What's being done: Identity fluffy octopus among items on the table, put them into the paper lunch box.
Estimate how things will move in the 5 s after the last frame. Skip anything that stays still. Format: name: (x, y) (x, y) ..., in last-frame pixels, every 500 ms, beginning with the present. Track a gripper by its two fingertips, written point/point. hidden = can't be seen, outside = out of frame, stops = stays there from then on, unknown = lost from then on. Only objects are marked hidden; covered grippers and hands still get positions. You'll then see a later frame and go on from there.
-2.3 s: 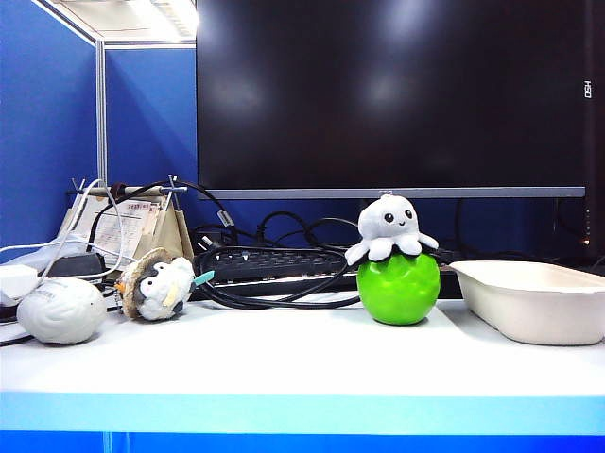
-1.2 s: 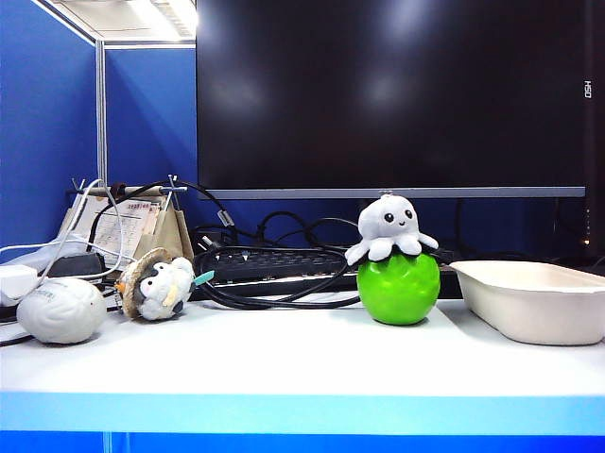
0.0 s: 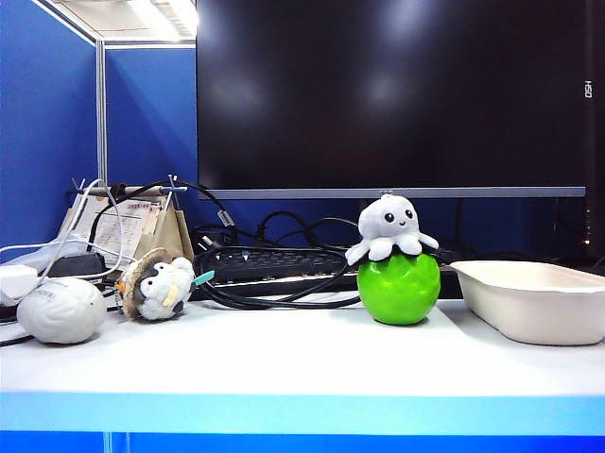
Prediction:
white and black plush octopus: (391, 230) (391, 230) (391, 230) (391, 230) (391, 230) (391, 230) (391, 230) (391, 230) (391, 230) (391, 230) (343, 255)
robot's left gripper: outside outside outside outside outside/(8, 45) outside/(10, 29) outside/(9, 36) stops
robot's right gripper: outside outside outside (600, 12)/(601, 13) (562, 69)/(562, 69) (481, 158)/(481, 158) (435, 109)/(442, 117) (409, 144)/(423, 158) (406, 139)/(418, 153) (394, 152)/(435, 186) (359, 168)/(407, 200)

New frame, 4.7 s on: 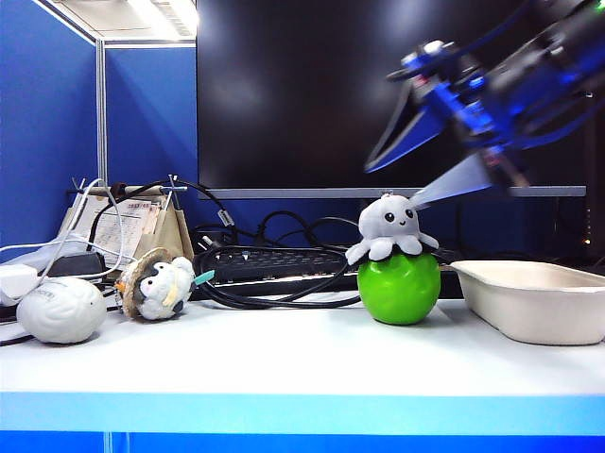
white and black plush octopus: (391, 230) (321, 267) (291, 284) (283, 284) (283, 285) (275, 286) (266, 288) (252, 239) (294, 185) (386, 161) (472, 168)
robot's right gripper: (373, 166)/(414, 200) (359, 159)/(409, 190) (351, 173)/(400, 205) (258, 150)/(307, 189) (256, 234)/(309, 263) (268, 251)/(305, 271) (286, 262)/(288, 263) (280, 240)/(281, 241) (292, 164)/(294, 165) (395, 132)/(397, 133) (482, 139)/(484, 138)

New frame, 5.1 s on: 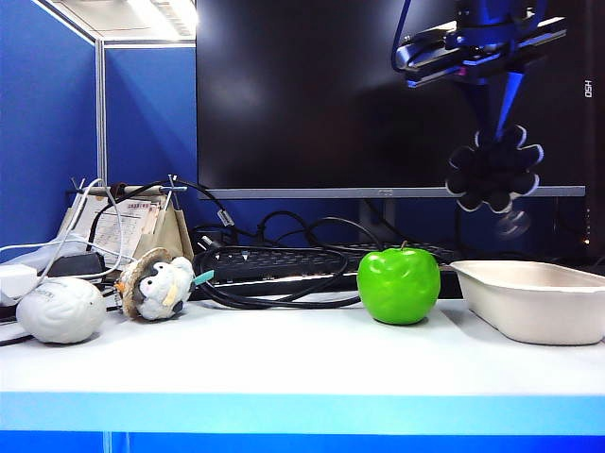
white and black plush octopus: (494, 170) (527, 185) (541, 240) (526, 259) (526, 268) (527, 276) (535, 268) (531, 269) (525, 269) (519, 271) (521, 273)
robot's left gripper: outside/(9, 35) outside/(10, 34) outside/(13, 30) outside/(13, 30) outside/(13, 30) outside/(13, 30) outside/(13, 30) outside/(13, 30) outside/(13, 30) outside/(13, 25) outside/(13, 22)
robot's right gripper: (488, 140)/(490, 139) (516, 144)/(518, 143) (522, 201)/(524, 200) (512, 227)/(514, 226) (512, 256)/(513, 255) (514, 253)/(517, 251) (522, 243)/(525, 241) (518, 244)/(521, 242) (512, 243)/(515, 241) (505, 247)/(509, 244) (486, 258)/(523, 232)

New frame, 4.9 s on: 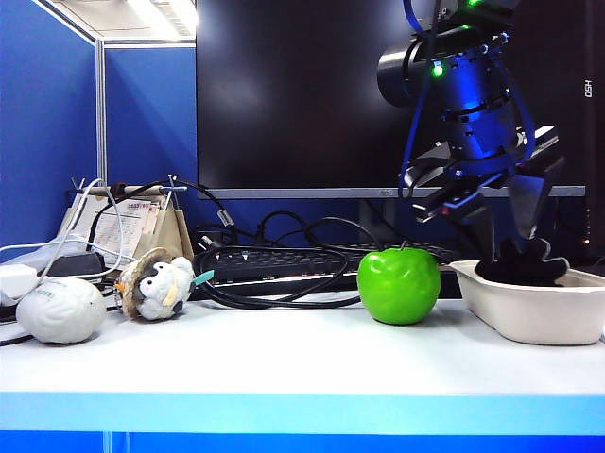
robot's left gripper: outside/(13, 22) outside/(13, 22) outside/(13, 22) outside/(8, 39) outside outside outside outside outside outside outside
robot's right gripper: (487, 258)/(523, 232) (471, 249)/(504, 225) (486, 173)/(487, 172) (529, 28)/(530, 27) outside outside outside outside outside outside outside

